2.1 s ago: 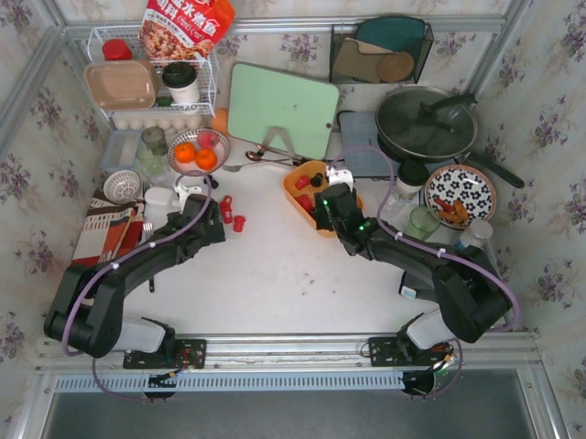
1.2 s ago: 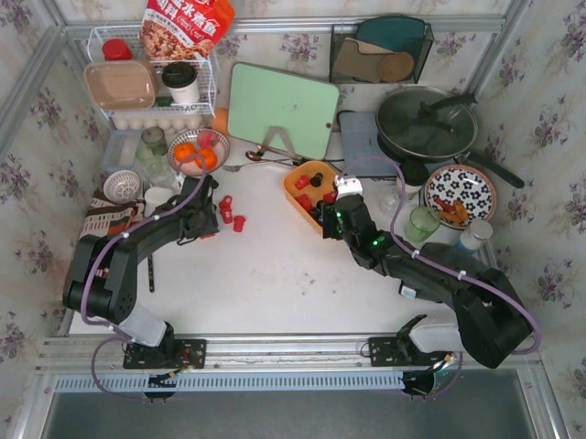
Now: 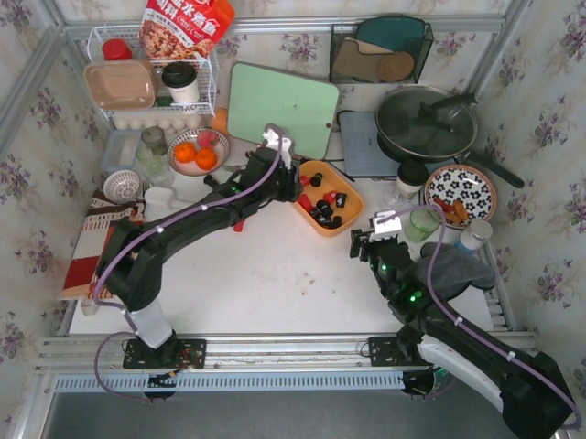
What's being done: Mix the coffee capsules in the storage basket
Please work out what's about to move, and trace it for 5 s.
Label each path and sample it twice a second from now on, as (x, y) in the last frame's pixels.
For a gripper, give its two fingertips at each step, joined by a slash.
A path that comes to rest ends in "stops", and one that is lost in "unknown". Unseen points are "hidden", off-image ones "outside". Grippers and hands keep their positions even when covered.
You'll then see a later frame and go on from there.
robot's left gripper: (288, 184)/(301, 187) (297, 184)/(309, 187) (300, 185)/(315, 189) (295, 187)/(317, 193) (262, 193)/(287, 199) (198, 217)/(231, 216) (179, 242)/(210, 234) stops
robot's right gripper: (352, 230)/(375, 225) (354, 230)/(377, 226) (354, 229)/(376, 225) (353, 230)/(375, 226) (347, 227)/(369, 221) (321, 220)/(342, 214) (266, 217)/(286, 210) (239, 221)/(254, 218) (234, 225)/(248, 224) (242, 226)/(251, 225) (273, 201)/(282, 200)

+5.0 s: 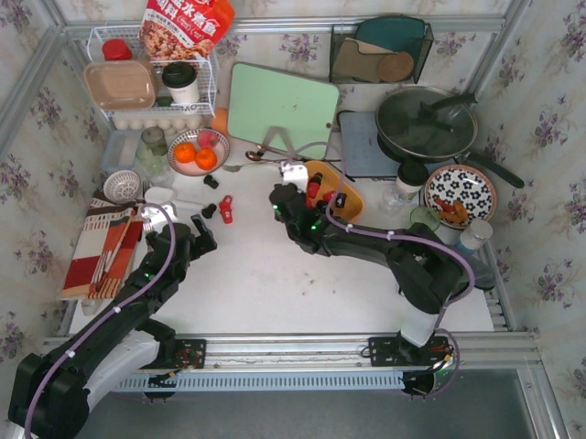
robot's right gripper: (280, 200)/(289, 199) (330, 204)/(339, 205) (327, 207)/(344, 209) (284, 205)/(301, 203) (233, 218)/(247, 212) (221, 219)/(235, 213) (222, 219)/(233, 215) (225, 218)/(230, 216) (229, 212)/(237, 209) (258, 200)/(266, 197) (317, 202)/(325, 201)

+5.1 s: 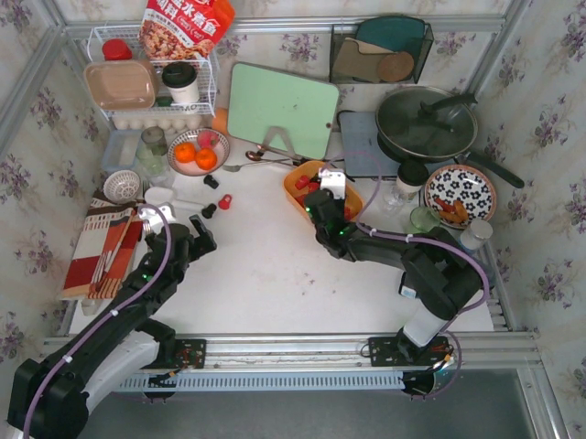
robot's left gripper: (181, 245)/(210, 233) (182, 245)/(210, 234) (183, 246)/(212, 235) (186, 245)/(215, 235) (194, 236)/(225, 231) (192, 219)/(222, 215) (195, 210)/(215, 207) (197, 205)/(214, 204) (202, 206)/(214, 206) (209, 210)/(217, 210) (213, 212)/(221, 212)
robot's right gripper: (327, 203)/(335, 203) (327, 207)/(350, 210) (332, 190)/(365, 195) (371, 199)/(404, 211) (348, 215)/(382, 214) (344, 223)/(376, 217) stops

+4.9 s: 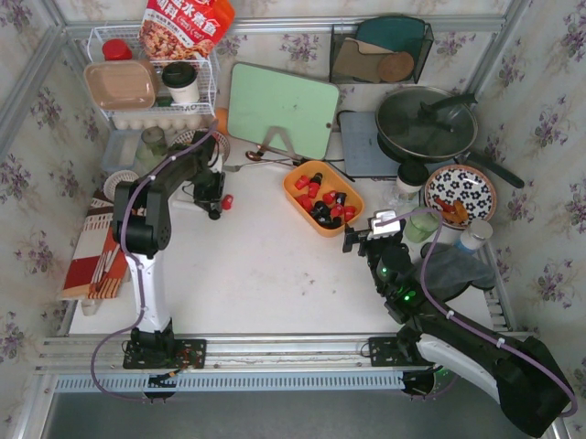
black coffee capsule: (214, 211) (215, 211) (215, 197) (258, 185) (284, 183) (303, 185) stops
robot's left gripper: (212, 211)/(221, 212) (214, 212)/(221, 212) (214, 196)/(222, 196) (258, 180)/(265, 181) (297, 176)/(303, 178) (298, 175)/(310, 179) (283, 171)/(297, 176) (253, 170)/(274, 175) (224, 179)/(244, 180) (217, 191)/(235, 192) (220, 198)/(236, 200)

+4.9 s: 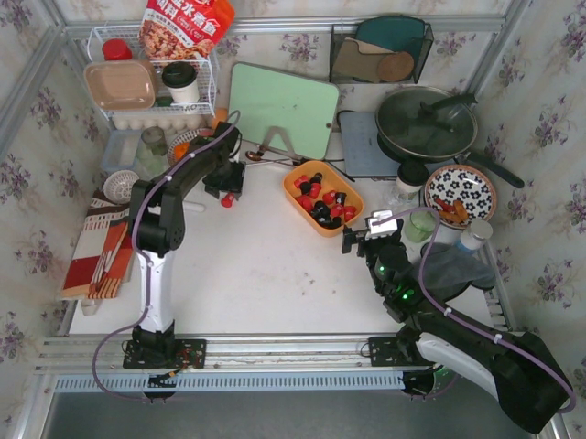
red coffee capsule: (228, 200) (228, 200) (228, 200) (234, 195) (261, 184) (295, 180) (323, 181) (328, 187) stops
robot's left gripper: (220, 197)/(237, 199) (221, 196)/(236, 199) (226, 196)/(233, 197) (230, 191)/(236, 192) (261, 176)/(266, 176) (310, 162)/(315, 163) (318, 160)/(334, 164) (302, 149)/(322, 156) (231, 160)/(259, 159) (206, 184)/(234, 179) (197, 195)/(217, 188)

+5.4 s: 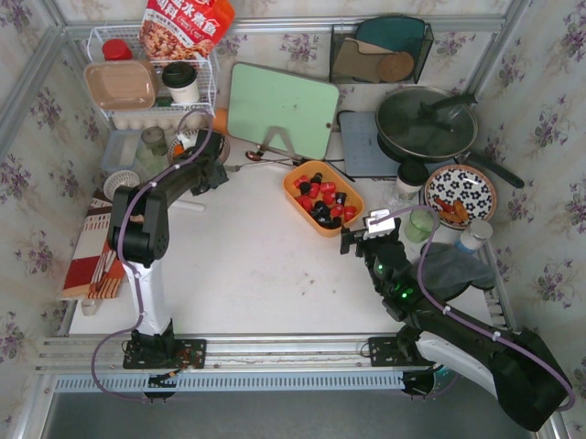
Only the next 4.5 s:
black coffee capsule: (211, 181) (212, 181) (213, 181) (213, 183) (242, 199) (276, 215) (293, 223) (292, 227) (294, 228) (316, 214)
robot's left gripper: (201, 190)/(219, 183) (205, 186)/(219, 180) (207, 187)/(217, 183) (204, 191)/(210, 189) (221, 197)/(227, 197) (276, 218)/(280, 224) (289, 223)/(292, 230) (291, 225)/(293, 232) (288, 221)/(293, 235) (268, 210)/(287, 238)
robot's right gripper: (343, 225)/(376, 218) (343, 225)/(375, 218) (342, 225)/(374, 217) (341, 225)/(374, 217) (333, 225)/(364, 215) (309, 222)/(336, 213) (291, 225)/(314, 219) (285, 228)/(302, 224) (288, 228)/(297, 225) (307, 211)/(319, 210)

